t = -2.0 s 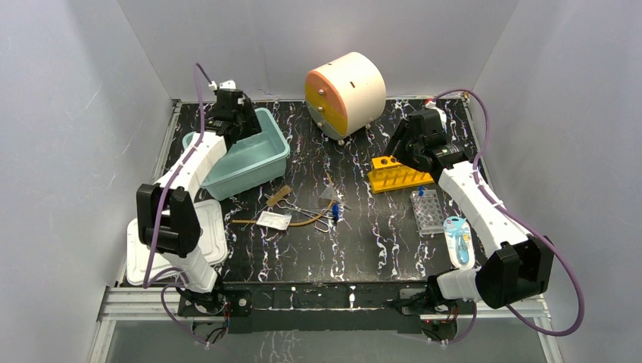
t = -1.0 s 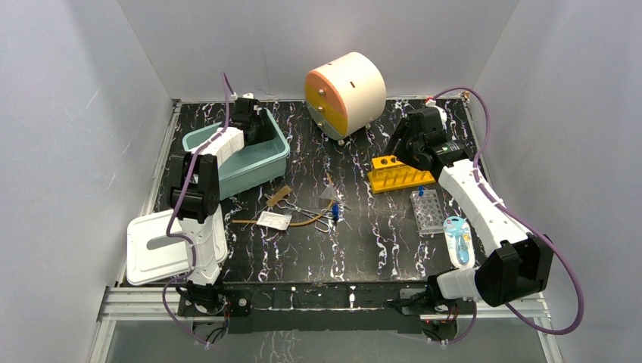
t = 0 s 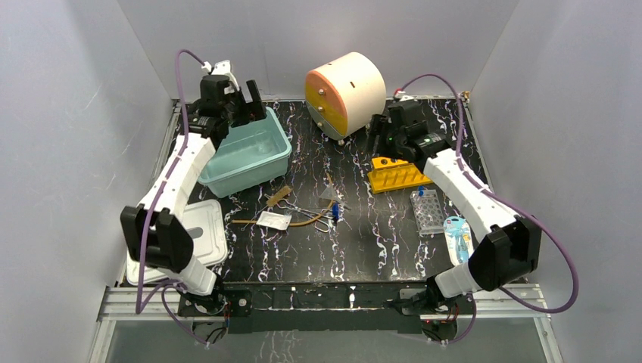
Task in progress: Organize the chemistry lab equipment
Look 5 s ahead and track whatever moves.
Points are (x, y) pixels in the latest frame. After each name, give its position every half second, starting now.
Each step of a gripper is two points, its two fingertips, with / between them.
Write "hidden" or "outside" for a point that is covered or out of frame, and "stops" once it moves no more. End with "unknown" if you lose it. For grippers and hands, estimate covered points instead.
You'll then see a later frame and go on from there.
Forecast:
clear plastic funnel: (328, 194) (328, 194) (328, 193) (332, 189) (331, 184) (327, 147) (308, 133) (302, 129) (298, 127) (296, 130) (291, 132)
robot's left gripper: (237, 116)/(265, 108) (261, 136)/(286, 134) (261, 129)/(286, 127) (256, 127)/(283, 125) (256, 127)/(282, 124) (266, 139)/(289, 130) (290, 149)/(304, 136) (297, 142)/(304, 129) (278, 137)/(292, 120) (272, 143)/(282, 120) (277, 143)/(282, 128)
robot's right gripper: (365, 147)/(387, 151) (342, 181)/(356, 179) (339, 201)/(351, 196) (342, 202)/(348, 199) (344, 194)/(344, 194) (333, 166)/(333, 166) (307, 150)/(307, 150) (298, 154)/(298, 154) (292, 148)/(292, 148) (298, 152)/(298, 152) (296, 146)/(296, 146)

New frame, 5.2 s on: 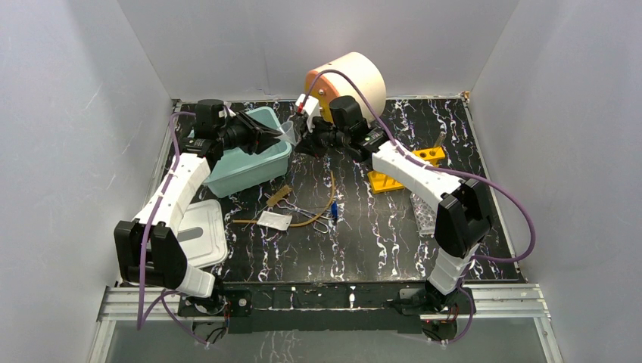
clear plastic funnel: (289, 132) (275, 134) (245, 137) (228, 146) (230, 153) (232, 155) (233, 156) hidden hidden hidden hidden
robot's left gripper: (279, 139)/(281, 133) (269, 137)/(270, 136) (223, 139)/(223, 137) (228, 144)/(229, 142) (232, 139)/(233, 137) (232, 143)/(234, 139) (226, 141)/(234, 130) (230, 133)/(249, 119) (259, 156)/(279, 146) (263, 167)/(283, 156) (268, 179)/(287, 167)
robot's right gripper: (296, 147)/(296, 147) (295, 153)/(306, 138) (302, 150)/(316, 135) (306, 156)/(320, 143) (307, 156)/(322, 143) (308, 158)/(323, 145) (309, 160)/(326, 149) (314, 178)/(331, 170) (333, 203)/(347, 203) (333, 204)/(339, 205) (336, 205)/(338, 205)

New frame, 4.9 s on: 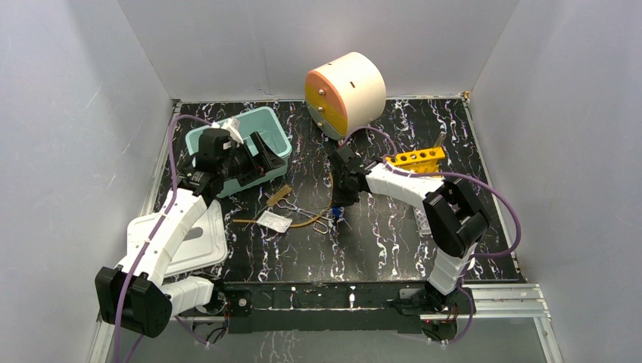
graduated cylinder with blue base: (315, 213) (322, 211) (320, 197) (318, 187) (317, 178) (315, 170) (314, 166) (292, 157) (242, 135) (247, 162) (247, 166)
robot's left gripper: (265, 173)/(284, 162) (270, 183)/(289, 171) (272, 194)/(292, 179) (285, 192)/(299, 175) (299, 181)/(312, 168) (311, 170)/(320, 162) (314, 160)/(317, 157) (299, 150)/(305, 149) (233, 121)/(240, 120) (236, 151)/(241, 154) (245, 162)/(249, 166)
robot's right gripper: (334, 205)/(337, 205) (344, 201)/(347, 202) (343, 186)/(345, 187) (338, 178)/(340, 179) (336, 174)/(338, 175) (336, 170)/(337, 172) (334, 170)/(335, 172) (339, 153)/(349, 165) (348, 149)/(359, 159) (343, 146)/(354, 156) (339, 142)/(350, 151)

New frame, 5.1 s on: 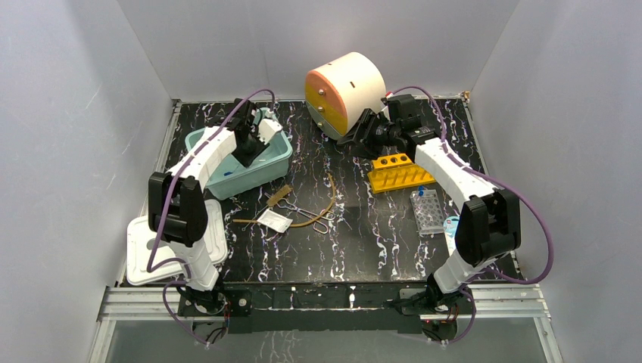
clear plastic funnel: (234, 158) (234, 159) (234, 159) (234, 159) (234, 159) (239, 159) (248, 159) (251, 158) hidden (251, 158) (251, 158)
graduated cylinder with blue base: (247, 166) (247, 168) (248, 168) (250, 166) (250, 166) (254, 165) (261, 162) (261, 162) hidden (261, 162) (261, 162)
robot's left gripper: (245, 161)/(249, 165) (248, 166)/(251, 170) (251, 159)/(257, 166) (253, 132)/(266, 144) (260, 140)/(271, 143) (276, 153)/(283, 154) (283, 141)/(293, 141) (274, 131)/(290, 133) (270, 177)/(284, 188) (260, 196)/(267, 201) (257, 202)/(264, 207)
robot's right gripper: (339, 143)/(350, 152) (337, 141)/(348, 150) (336, 140)/(347, 150) (334, 143)/(347, 151) (335, 150)/(348, 157) (340, 163)/(355, 168) (335, 175)/(351, 178) (331, 181)/(348, 183) (337, 180)/(354, 184) (341, 183)/(358, 187) (342, 182)/(359, 187)

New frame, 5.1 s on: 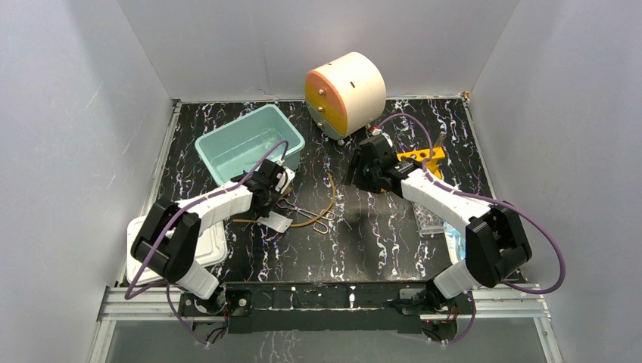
brown test tube brush: (273, 202) (273, 202) hidden hidden hidden hidden hidden hidden (247, 142) stops
robot's left gripper: (259, 207)/(263, 210) (262, 208)/(264, 210) (269, 203)/(270, 203) (277, 170)/(278, 171) (245, 139)/(245, 140) (235, 148)/(236, 149) (234, 146)/(235, 148) (233, 132)/(239, 141) (234, 107)/(251, 118) (230, 134)/(259, 132) (223, 188)/(250, 175)
robot's right gripper: (343, 182)/(360, 187) (348, 181)/(365, 187) (350, 180)/(367, 186) (352, 180)/(369, 186) (348, 176)/(365, 181) (344, 180)/(361, 185) (344, 180)/(360, 185) (342, 179)/(359, 184) (341, 179)/(358, 183) (326, 189)/(343, 190) (312, 198)/(329, 197)

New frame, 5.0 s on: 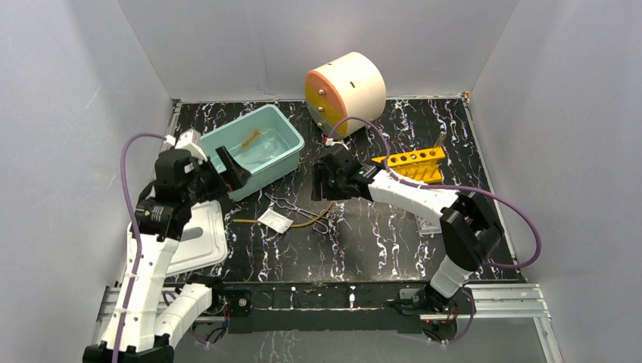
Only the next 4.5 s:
small white packet: (275, 221) (275, 221) (275, 221) (274, 222) (271, 223) (267, 221) (258, 191) (249, 151) hidden hidden
robot's left gripper: (222, 184)/(250, 172) (245, 232)/(262, 216) (256, 233)/(267, 219) (260, 230)/(268, 219) (266, 222)/(268, 219) (262, 219)/(262, 218) (251, 198)/(252, 198) (241, 141)/(242, 141) (242, 144)/(243, 144) (247, 149)/(248, 150)
robot's right gripper: (312, 198)/(330, 197) (299, 204)/(307, 203) (285, 215)/(290, 214) (279, 217)/(283, 216) (274, 224)/(278, 223) (282, 212)/(289, 210) (291, 189)/(300, 187) (300, 186)/(309, 184) (315, 180)/(325, 178) (322, 175)/(332, 173)

